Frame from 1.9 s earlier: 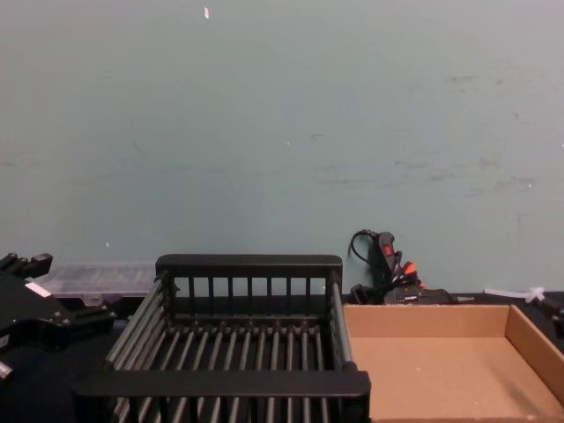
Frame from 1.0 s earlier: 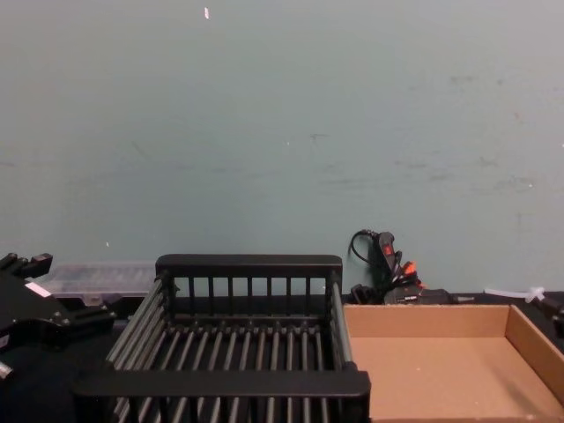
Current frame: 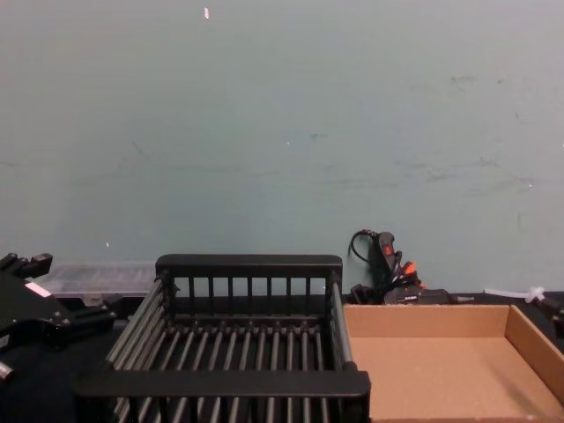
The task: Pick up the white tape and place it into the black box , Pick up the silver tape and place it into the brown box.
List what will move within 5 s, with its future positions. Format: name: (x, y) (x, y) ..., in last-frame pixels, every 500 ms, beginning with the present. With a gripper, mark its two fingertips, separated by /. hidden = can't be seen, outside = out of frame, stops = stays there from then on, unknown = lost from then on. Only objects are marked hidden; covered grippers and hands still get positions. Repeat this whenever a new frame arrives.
right gripper: (538, 304)/(562, 284) (538, 305)/(562, 285) (542, 313)/(562, 292) (549, 340)/(562, 315) (555, 382)/(562, 352) outside outside outside outside outside outside

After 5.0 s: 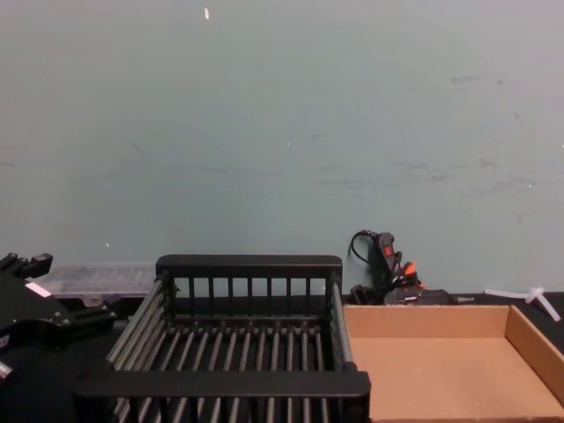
silver tape roll: hidden hidden hidden hidden (504, 321) (477, 297) (464, 325) (465, 356) (466, 374) stops
right gripper: outside outside outside (544, 390)/(554, 383) (519, 297)/(534, 287) (493, 277)/(508, 267) (476, 306)/(490, 297) (472, 313)/(492, 304) (467, 318)/(497, 306) (461, 321)/(505, 301) (456, 324)/(514, 297)

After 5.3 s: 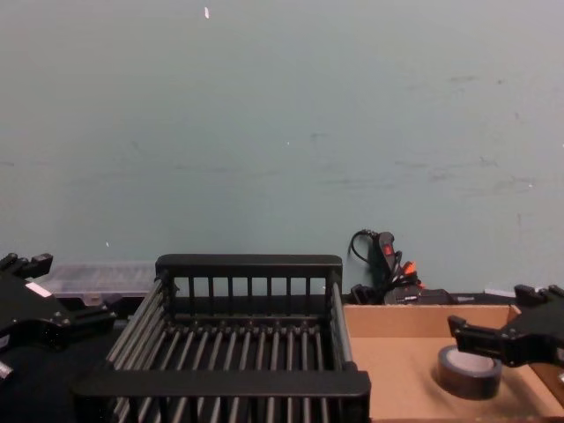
right gripper: (452, 326)/(519, 294) (463, 350)/(532, 315) (465, 388)/(535, 347) (455, 421)/(529, 395) (449, 421)/(531, 421) outside outside outside outside outside outside

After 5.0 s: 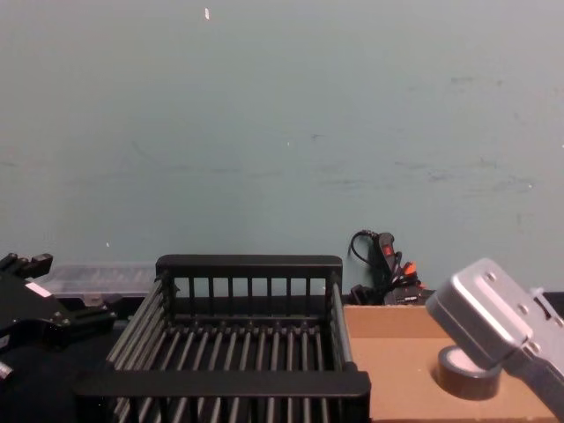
white tape roll: hidden hidden hidden hidden hidden hidden hidden (321, 331) (303, 312) (272, 280) (263, 290)
right gripper: outside outside outside outside outside outside outside (342, 298)/(355, 287) (324, 282)/(336, 272) (293, 256)/(305, 247) (283, 266)/(295, 258)

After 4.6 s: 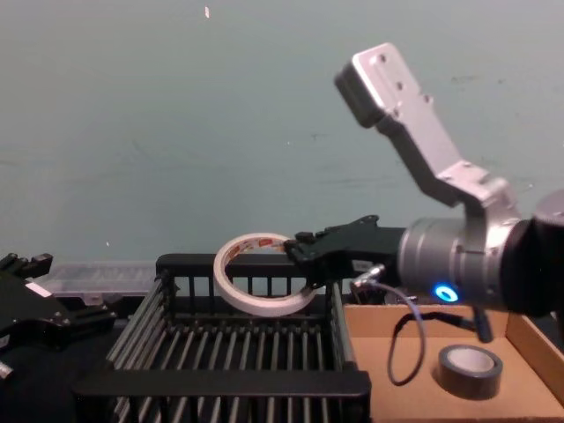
white tape roll: (266, 274) (262, 293) (257, 313) (260, 329) (263, 346) (264, 356) stops
right gripper: (287, 250)/(299, 241) (282, 270)/(294, 262) (278, 290)/(289, 282) (268, 297)/(298, 277) (259, 304)/(306, 272) (254, 300)/(313, 261) (312, 241)/(374, 207) (424, 254)/(492, 224) (457, 279)/(527, 250) (468, 301)/(538, 273) (467, 299)/(537, 271)

